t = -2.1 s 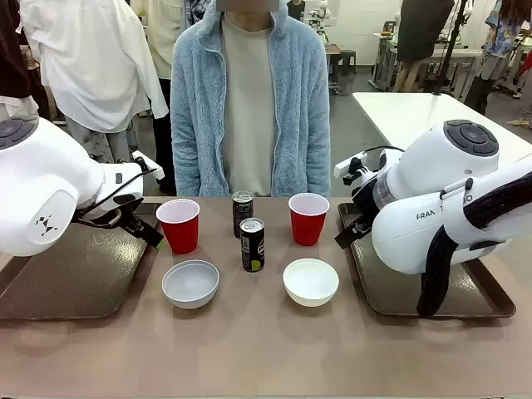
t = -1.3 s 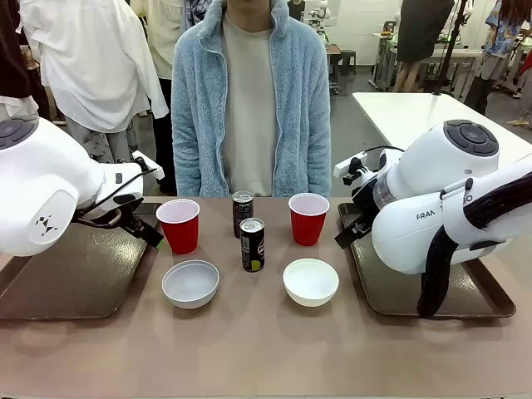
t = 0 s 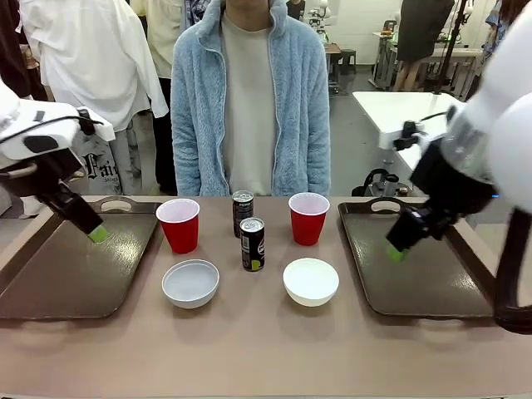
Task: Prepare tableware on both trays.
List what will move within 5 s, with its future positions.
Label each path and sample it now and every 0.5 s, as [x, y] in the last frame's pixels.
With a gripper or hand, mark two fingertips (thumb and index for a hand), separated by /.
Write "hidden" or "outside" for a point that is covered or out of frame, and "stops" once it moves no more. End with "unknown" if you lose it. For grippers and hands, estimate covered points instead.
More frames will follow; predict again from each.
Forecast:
red plastic cup: [179, 225] [179, 225] [179, 225] [179, 225] [179, 225] [179, 225] [183, 209] [194, 167] [204, 132] [211, 106] [120, 164]
hand on the left: outside outside outside outside outside [193, 194]/[171, 207] [197, 182]/[165, 203] [204, 158]/[196, 179] [209, 134]/[215, 152] [212, 109]/[216, 121] [138, 157]/[108, 173]
robot's left gripper: [100, 238]/[70, 215] [113, 234]/[85, 217] [74, 191]/[62, 211] [24, 205]/[8, 235] outside outside stops
robot's right gripper: [430, 237]/[391, 255] [418, 233]/[380, 246] [507, 242]/[483, 209] outside outside outside outside outside outside [449, 222]/[401, 195] [371, 241]/[327, 231]

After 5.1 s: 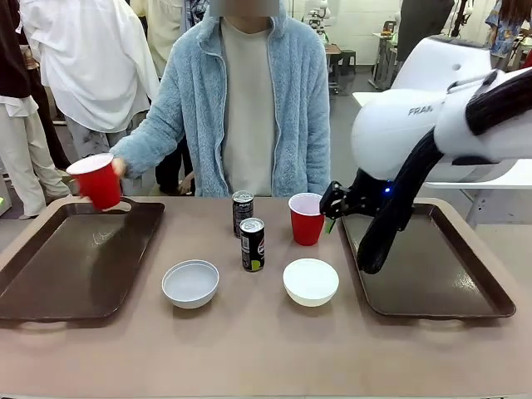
red plastic cup: [96, 180] [74, 207] stops
black Pepsi can: [243, 214] [243, 214] [243, 214] [243, 214] [243, 214] [243, 214] [243, 214] [243, 214] [243, 209] [251, 177] [336, 159]
white bowl: [311, 282] [311, 282] [311, 282] [311, 282] [311, 282] [309, 280] [315, 264] [337, 237] [391, 209] [413, 195] [396, 210]
hand on the left: [119, 170]/[81, 187] [97, 204]/[57, 209] [93, 175]/[68, 171] outside outside outside outside [264, 175]/[266, 187] [249, 188]/[251, 206] [255, 162]/[250, 175] [330, 148]/[342, 161]
robot's right gripper: [371, 242]/[326, 231] [378, 240]/[333, 229] [364, 251]/[323, 249] [352, 267]/[311, 267] [336, 283]/[329, 283] [333, 280]/[330, 281] [328, 276]/[326, 276] [361, 231]/[359, 231] [432, 211]/[430, 211] [438, 200]/[436, 200] [416, 217]/[414, 216]

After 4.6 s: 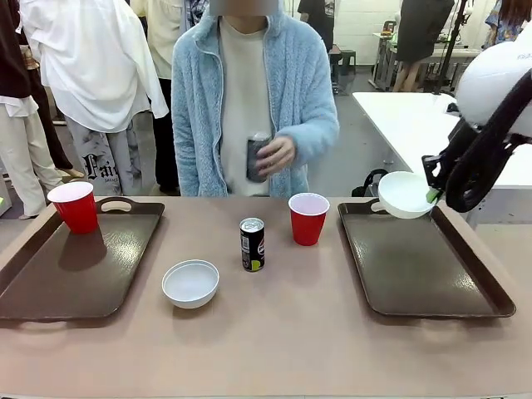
black Pepsi can: [258, 158] [355, 160] [366, 196] [371, 210] stops
white bowl: [408, 195] [393, 214] [425, 258] [437, 276] [429, 265] [420, 259] [419, 265] stops
hand on the left: [262, 143]/[258, 154] [347, 150]/[362, 163] [354, 190]/[377, 195] [352, 199]/[372, 202] outside outside outside outside outside [200, 183]/[194, 190] [229, 197]/[215, 218]
robot's right gripper: [432, 201]/[430, 201] [416, 222]/[414, 222] [469, 286]/[467, 286] [468, 282]/[465, 282] [463, 271]/[461, 270] [446, 268]/[444, 267] [450, 273]/[435, 270] [469, 267]/[440, 264] [524, 248]/[469, 248] outside/[487, 240] outside/[483, 244]

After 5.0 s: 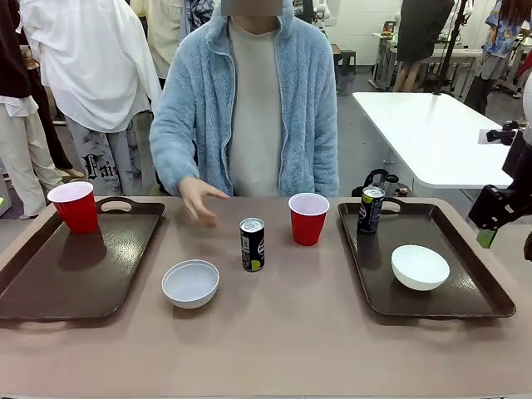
black Pepsi can: [253, 244] [253, 244] [249, 231] [248, 163] [246, 110] [190, 170] [130, 208] [94, 231] stops
hand on the left: [229, 197]/[215, 218] [252, 226]/[250, 252] [250, 214]/[246, 242] [242, 149]/[254, 172] [235, 98]/[260, 117] [191, 155]/[185, 179] [139, 200]/[122, 202] [116, 222]/[91, 210] outside outside outside
robot's left gripper: outside outside [71, 213]/[40, 228] [102, 228]/[68, 234] [96, 220]/[63, 228] [95, 211]/[55, 209] [113, 192]/[69, 178] [76, 241]/[34, 227] [117, 229]/[79, 220] [188, 237]/[153, 231] [195, 268]/[163, 257]
robot's right gripper: outside/[483, 244] outside/[495, 216] outside outside outside outside outside outside stops

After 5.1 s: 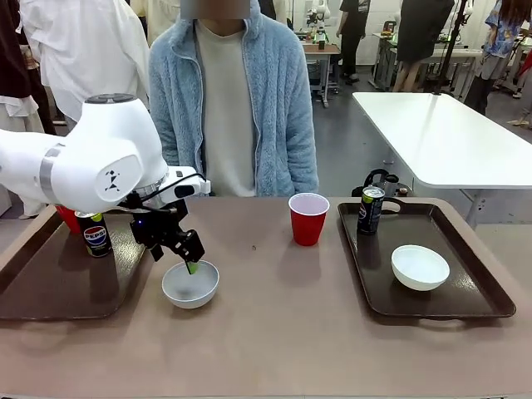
red plastic cup: [308, 219] [308, 219] [308, 219] [308, 219] [308, 217] [308, 215] [378, 145] [425, 216] stops
light grey bowl: [190, 283] [190, 283] [190, 283] [191, 282] [156, 270] [106, 255] [76, 262] [90, 274] stops
hand on the left: outside outside outside [299, 170]/[300, 180] [302, 184]/[323, 197] [298, 199]/[327, 216] [366, 135]/[401, 138] [402, 210]/[437, 204] outside outside outside
robot's left gripper: [194, 271]/[161, 259] [187, 280]/[164, 272] [183, 280]/[168, 275] [173, 276]/[172, 276] [145, 256]/[143, 256] [84, 251]/[83, 251] [54, 260]/[52, 260] [67, 272]/[65, 272] [75, 274]/[67, 274] [75, 249]/[39, 248] [48, 223]/[10, 225]

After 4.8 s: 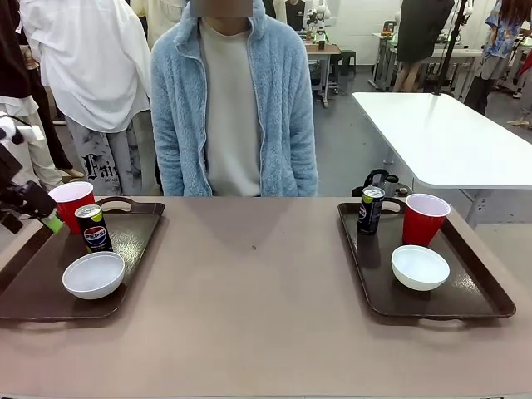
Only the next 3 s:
robot's left gripper: [58, 232]/[22, 233] [46, 222]/[7, 223] [48, 225]/[9, 227] [22, 166]/[4, 182] outside outside [0, 187]/[0, 222]

